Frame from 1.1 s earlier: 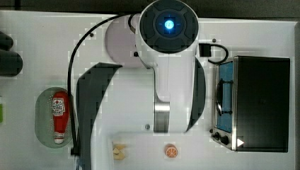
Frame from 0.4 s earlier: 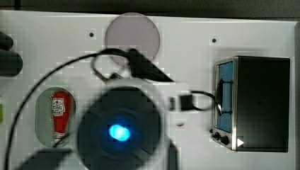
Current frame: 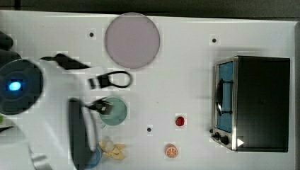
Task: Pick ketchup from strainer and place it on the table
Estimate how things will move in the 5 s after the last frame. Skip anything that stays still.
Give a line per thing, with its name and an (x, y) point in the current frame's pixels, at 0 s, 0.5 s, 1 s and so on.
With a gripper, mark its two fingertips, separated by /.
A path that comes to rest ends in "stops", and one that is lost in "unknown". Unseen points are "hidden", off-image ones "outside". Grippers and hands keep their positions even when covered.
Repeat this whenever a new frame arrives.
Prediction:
red ketchup bottle: hidden (61, 116) (61, 116) (61, 116) (66, 113) (63, 115) (53, 118) (43, 117) (73, 103) (120, 85) hidden
gripper: (102, 105)/(75, 92) (53, 114)/(25, 109) (42, 117)/(16, 117) (68, 117)/(47, 117) (71, 112)/(52, 111) (66, 113)/(52, 112) (56, 120)/(42, 118) (44, 121)/(27, 119) (75, 97)/(57, 96) (139, 75)/(121, 72) (182, 81)/(166, 76)

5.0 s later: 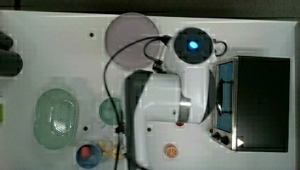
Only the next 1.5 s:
red ketchup bottle: hidden (167, 101) hidden (157, 101)
gripper: (181, 80)/(164, 75) (176, 93)/(162, 88) (160, 98)/(148, 94) (164, 102)/(146, 96)

